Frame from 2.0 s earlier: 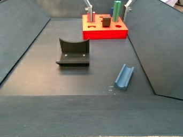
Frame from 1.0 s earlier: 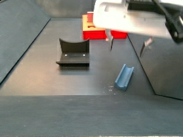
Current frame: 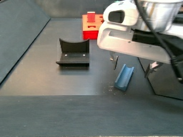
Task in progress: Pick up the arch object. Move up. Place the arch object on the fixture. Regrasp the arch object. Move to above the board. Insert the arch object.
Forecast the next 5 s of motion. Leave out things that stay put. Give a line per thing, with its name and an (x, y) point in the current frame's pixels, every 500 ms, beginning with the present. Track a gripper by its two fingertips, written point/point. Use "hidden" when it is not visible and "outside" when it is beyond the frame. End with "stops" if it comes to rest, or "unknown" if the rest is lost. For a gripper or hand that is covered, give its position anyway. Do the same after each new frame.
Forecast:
blue arch piece: (124, 78) (124, 78) (124, 78) (126, 78) (127, 78) (128, 77) (129, 75) (131, 70) (134, 63) (137, 55) (141, 44)
gripper: (116, 68)/(143, 75) (116, 73)/(142, 79) (117, 75)/(142, 81) (116, 75)/(139, 81) (122, 77)/(132, 79) (123, 76)/(133, 79) (124, 76)/(134, 78) (126, 69)/(137, 72) (127, 62)/(139, 65) (129, 54)/(142, 57) (133, 43)/(147, 46)

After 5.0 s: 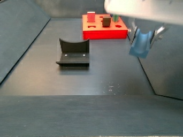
blue arch piece: (141, 44) (131, 30) (120, 18) (106, 13) (93, 12) (85, 13) (77, 12) (73, 18) (74, 33) (74, 42) (74, 48)
gripper: (133, 43)/(147, 46) (132, 30)/(147, 32) (111, 17)/(123, 18) (97, 12)/(108, 13) (86, 12)/(97, 13) (78, 13)/(89, 14) (72, 12)/(83, 13) (68, 15)/(79, 15) (69, 32)/(79, 32) (69, 46)/(78, 46) (62, 39)/(83, 39)

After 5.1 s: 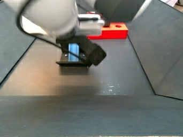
gripper: (62, 37)/(83, 37) (59, 22)/(82, 22) (60, 4)/(83, 2) (60, 5)/(83, 3) (60, 6)/(84, 3) (60, 6)/(84, 4) (60, 5)/(85, 3) (59, 3)/(85, 2) (62, 15)/(86, 13) (64, 33)/(87, 31) (65, 45)/(86, 43)

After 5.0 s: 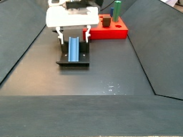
blue arch piece: (74, 49) (74, 49) (73, 46) (71, 30) (68, 10) hidden hidden hidden hidden hidden (90, 0)
gripper: (65, 45)/(86, 43) (65, 46)/(85, 45) (69, 42)/(79, 41) (66, 25)/(77, 26) (64, 4)/(76, 4) outside outside outside outside outside outside

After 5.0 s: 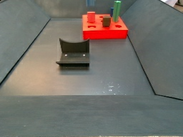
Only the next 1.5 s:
blue arch piece: (90, 0) (91, 9) (92, 13) (92, 18)
gripper: outside (87, 5)/(95, 5) (87, 12)/(95, 11) (88, 16)/(95, 15)

